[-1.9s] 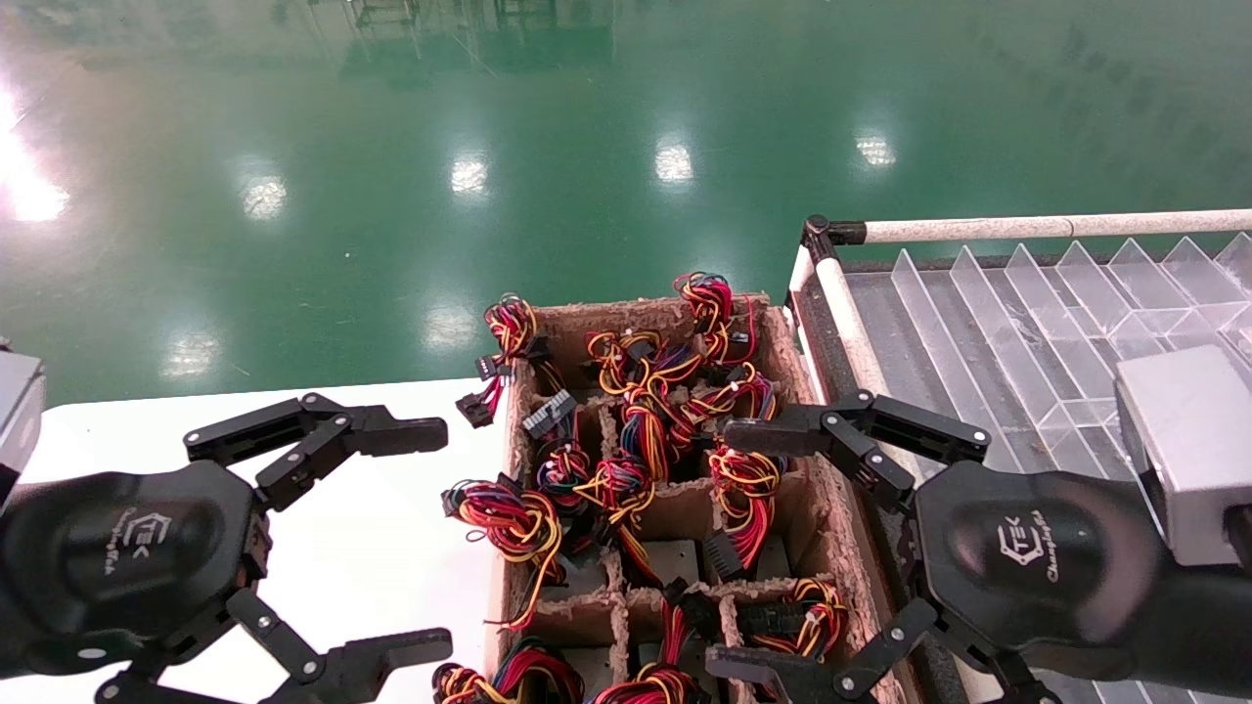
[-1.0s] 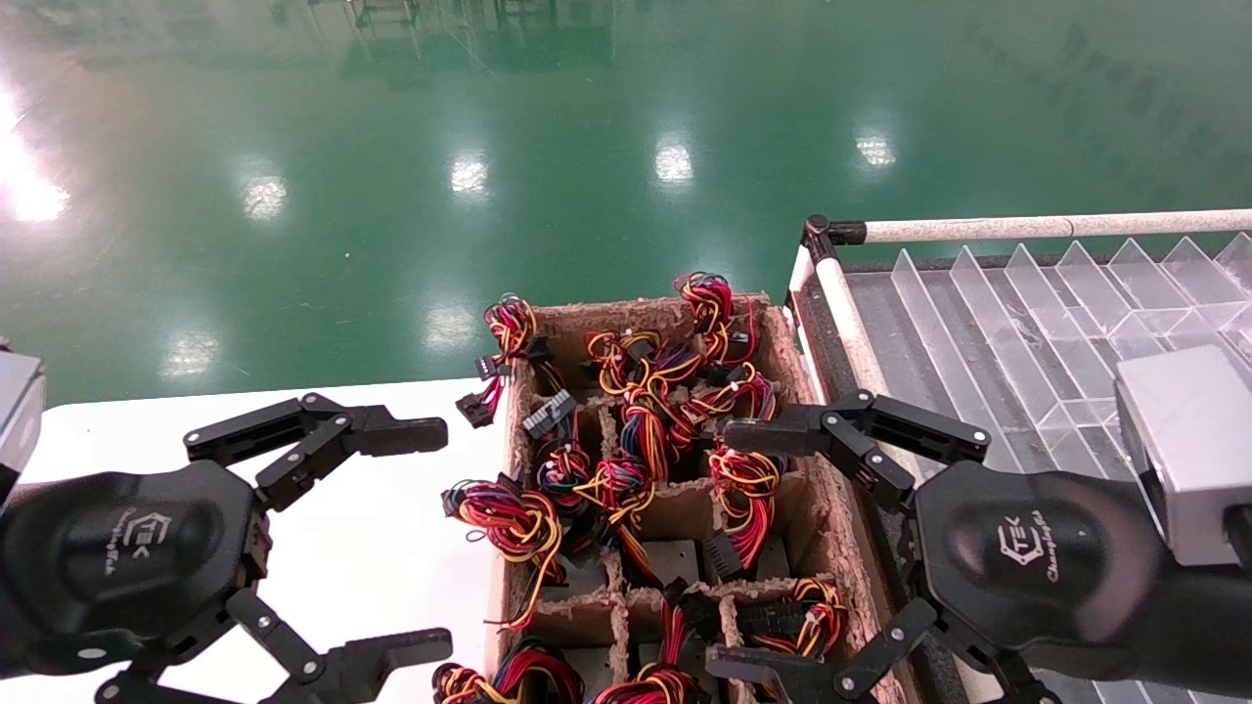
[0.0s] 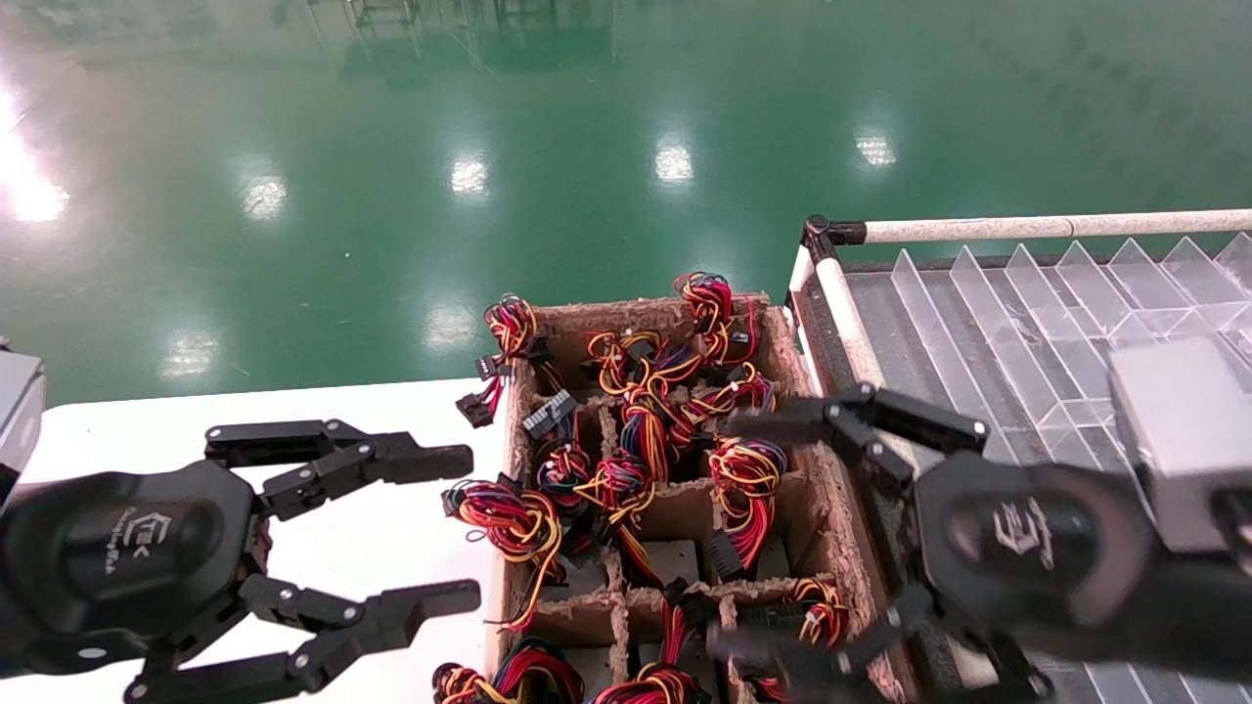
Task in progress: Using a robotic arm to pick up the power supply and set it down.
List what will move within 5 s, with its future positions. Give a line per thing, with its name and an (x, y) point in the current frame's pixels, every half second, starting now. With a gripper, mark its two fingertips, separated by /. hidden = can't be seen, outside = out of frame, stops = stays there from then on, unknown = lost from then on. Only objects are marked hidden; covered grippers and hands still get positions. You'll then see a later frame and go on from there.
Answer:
grey power supply with coloured cables: (751, 524) (751, 524) (750, 524) (745, 526) (746, 523) (760, 508) (781, 473) (825, 379) (888, 241) (905, 205) (910, 207)
robot's left gripper: (469, 608)/(465, 462) (484, 558)/(481, 498) (486, 534)/(485, 520) stops
robot's right gripper: (741, 601)/(757, 449) (744, 510)/(775, 415) (744, 518)/(772, 433) (734, 517)/(756, 455) (735, 495)/(744, 471) (747, 461)/(750, 451) (803, 370)/(804, 358) (859, 161)/(860, 147) (953, 1)/outside (967, 40)/(968, 28) (970, 66)/(972, 56)

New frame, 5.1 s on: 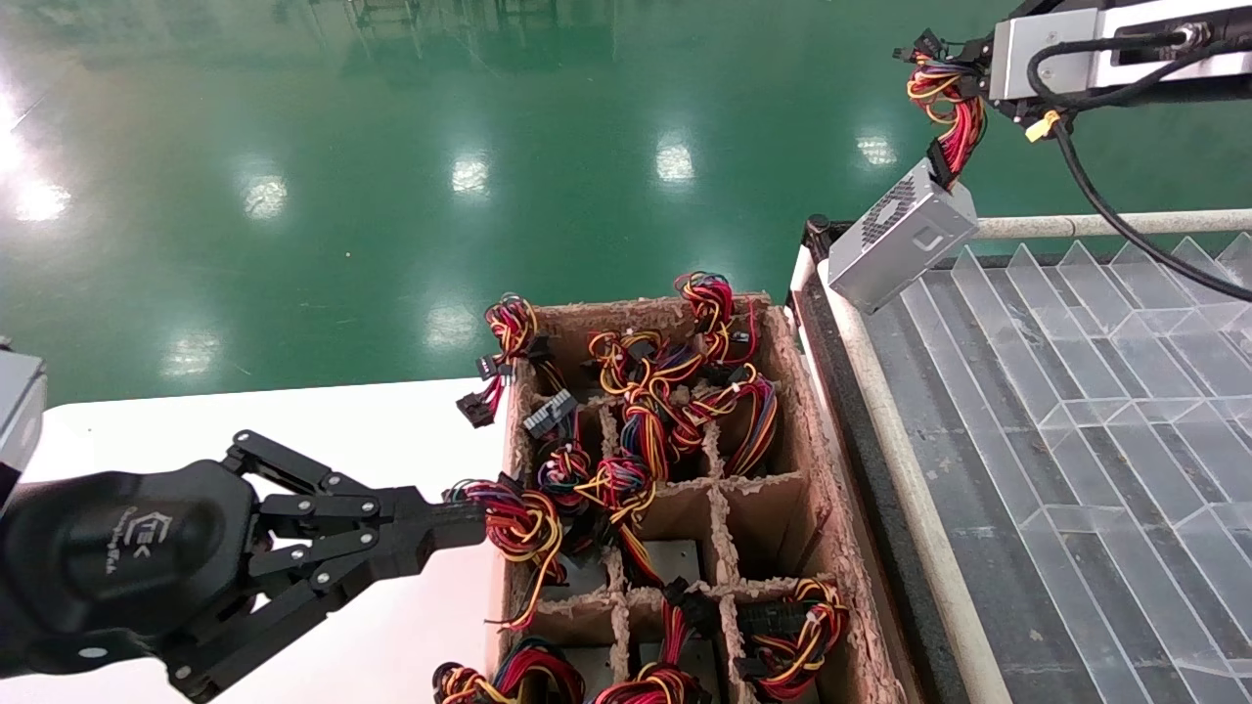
grey power supply with coloured cables: (912, 205) (947, 190) (939, 195) (905, 233) (884, 229) (884, 233) (880, 233) (875, 236) (870, 240) stops
robot's left gripper: (486, 532)/(486, 522) (486, 532)/(486, 522) (486, 532)/(486, 522) (486, 532)/(486, 522) (486, 532)/(486, 522) (486, 532)/(486, 522) (486, 532)/(486, 522) (486, 532)/(486, 522) (486, 532)/(486, 522) (486, 536)/(485, 518) (482, 566)/(479, 491)
robot's right gripper: (973, 65)/(975, 55) (1003, 33)/(1006, 22) (991, 50)/(992, 40) (919, 113)/(919, 104) (893, 110)/(893, 101) (899, 120)/(899, 112) (896, 113)/(898, 99) (883, 102)/(893, 59) (857, 125)/(889, 44) (819, 179)/(869, 89) (783, 268)/(831, 175)

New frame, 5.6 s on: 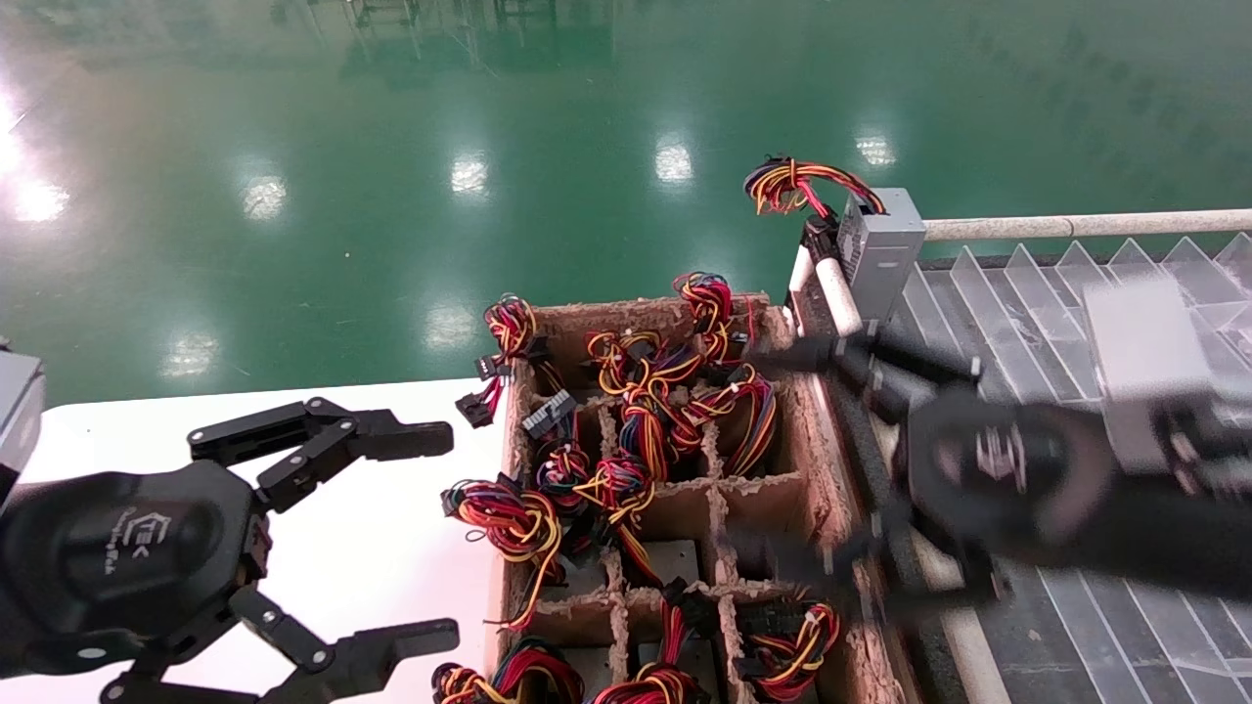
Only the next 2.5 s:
robot's left gripper: (460, 624)/(457, 451) (447, 645)/(446, 439) stops
robot's right gripper: (747, 529)/(767, 386) outside/(748, 522) (749, 682)/(751, 492) (749, 669)/(752, 484) stops

